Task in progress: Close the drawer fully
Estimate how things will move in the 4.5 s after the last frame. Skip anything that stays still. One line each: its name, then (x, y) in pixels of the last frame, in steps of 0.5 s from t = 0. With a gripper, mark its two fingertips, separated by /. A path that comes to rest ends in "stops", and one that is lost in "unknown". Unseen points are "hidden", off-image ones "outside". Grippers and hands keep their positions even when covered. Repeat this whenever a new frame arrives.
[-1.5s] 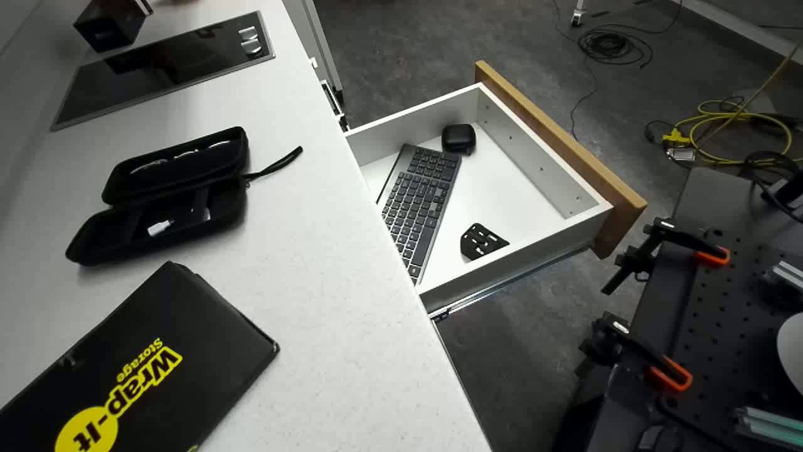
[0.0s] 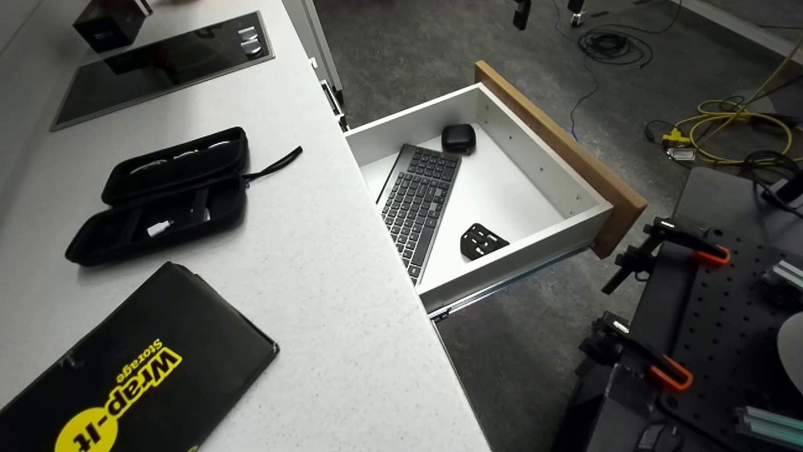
white drawer with wooden front: (474, 198) (474, 198) (474, 198) (474, 198) (469, 201) (414, 223) (378, 239) (376, 239) (348, 251) (322, 261)
dark gray keyboard: (403, 229) (403, 229) (403, 229) (403, 229) (397, 231) (343, 254) hidden hidden hidden hidden
small black square case: (459, 138) (459, 138) (459, 138) (459, 138) (455, 140) (404, 159) (373, 172) (373, 172) hidden hidden
black slotted bracket: (483, 244) (483, 244) (483, 244) (483, 244) (478, 246) (415, 271) hidden hidden hidden hidden
black two-finger robot gripper: (521, 29)/(575, 13) (521, 32)/(575, 15) (551, 61)/(604, 44) (552, 96)/(600, 79) (522, 120)/(568, 110) (464, 132)/(509, 133) (450, 149)/(494, 144) (446, 157)/(490, 151) (416, 175)/(460, 170) (388, 192)/(432, 187)

